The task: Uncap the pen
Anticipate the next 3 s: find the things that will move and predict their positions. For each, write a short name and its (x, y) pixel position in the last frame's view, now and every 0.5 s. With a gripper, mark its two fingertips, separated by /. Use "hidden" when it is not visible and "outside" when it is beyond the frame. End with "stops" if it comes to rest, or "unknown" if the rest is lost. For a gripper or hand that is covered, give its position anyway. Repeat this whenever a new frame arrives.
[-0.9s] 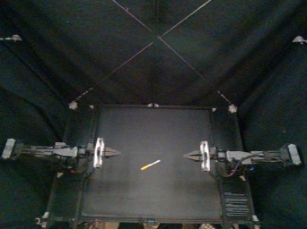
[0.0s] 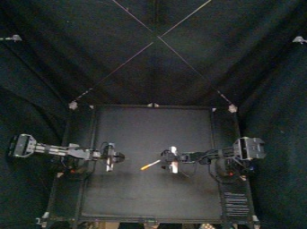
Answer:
white pen body: (152, 164) (152, 164) (151, 163) (150, 160) (149, 158) (151, 158) (153, 157)
orange pen cap: (144, 168) (144, 168) (143, 164) (142, 160) (141, 158) (139, 157) (138, 156)
robot's left gripper: (127, 158)/(127, 162) (127, 156)/(126, 165) (128, 155)/(126, 165) (137, 154)/(136, 166) (142, 153)/(142, 164) (143, 155)/(143, 161) (136, 155)/(136, 160)
robot's right gripper: (164, 170)/(164, 159) (160, 171)/(159, 160) (160, 168)/(160, 163) (157, 163)/(157, 159) (157, 163)/(157, 159) (157, 163)/(157, 159) (163, 162)/(163, 158)

